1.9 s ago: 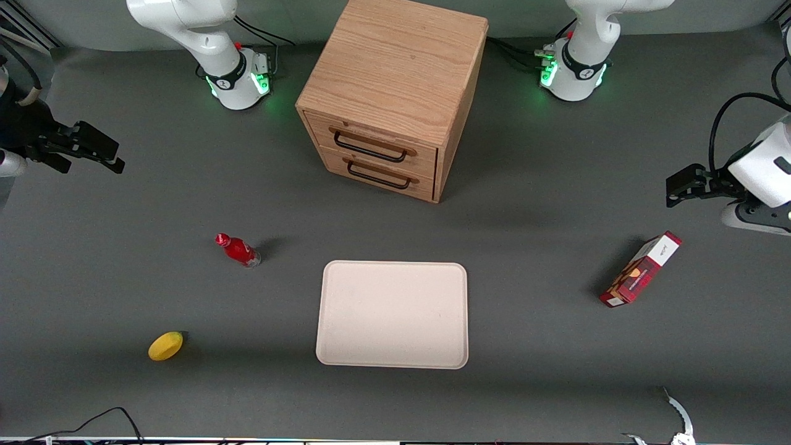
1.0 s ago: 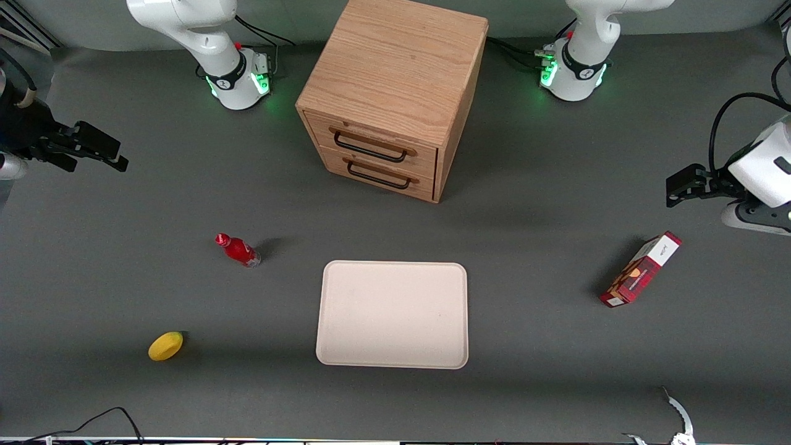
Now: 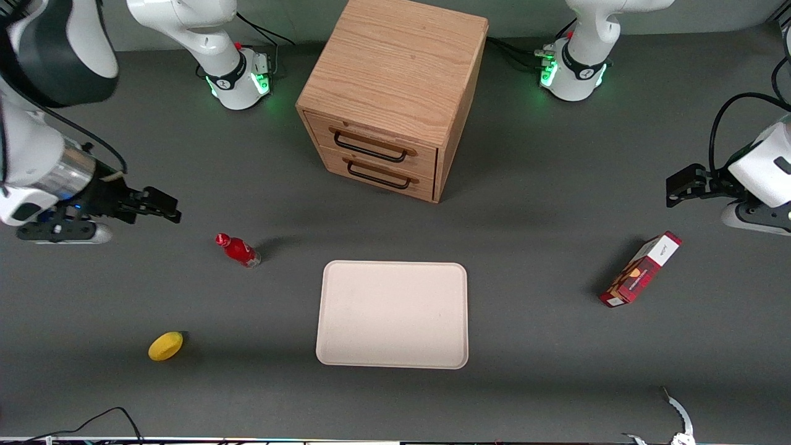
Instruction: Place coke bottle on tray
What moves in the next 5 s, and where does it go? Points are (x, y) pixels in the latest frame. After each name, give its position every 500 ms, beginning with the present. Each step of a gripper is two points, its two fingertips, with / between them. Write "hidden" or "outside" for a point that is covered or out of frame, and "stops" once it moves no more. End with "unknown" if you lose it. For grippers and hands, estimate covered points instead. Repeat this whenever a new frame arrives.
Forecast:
red coke bottle: (239, 250) (239, 250) (239, 250) (239, 250) (239, 250) (236, 248) (217, 231) (198, 215) (180, 204) (196, 215) (242, 248)
gripper: (136, 219)/(177, 218) (175, 235)/(213, 234) (190, 237)/(225, 235) (199, 244)/(232, 242) (211, 243)/(240, 241) (215, 244)/(237, 243) (220, 244)/(231, 244) (185, 219)/(199, 218) (149, 191)/(164, 190) (147, 201)/(163, 200) (225, 235)/(241, 233)

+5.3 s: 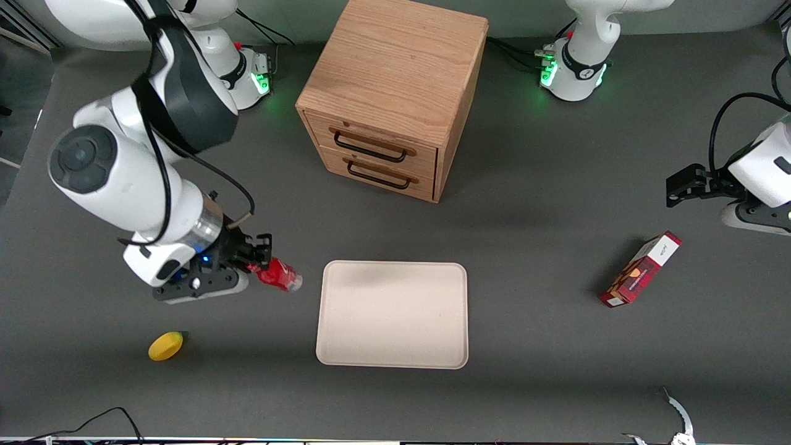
red coke bottle: (277, 274) (303, 303) (327, 323) (332, 330) (334, 336) (330, 341) stops
gripper: (252, 268)/(267, 265) (289, 301)/(303, 297) (305, 316)/(318, 313) (313, 324)/(325, 320) (317, 329)/(329, 326) (312, 331)/(326, 328) (302, 334)/(335, 325) (289, 328)/(329, 317) (207, 301)/(252, 296) (109, 244)/(158, 246) (67, 223)/(117, 228)

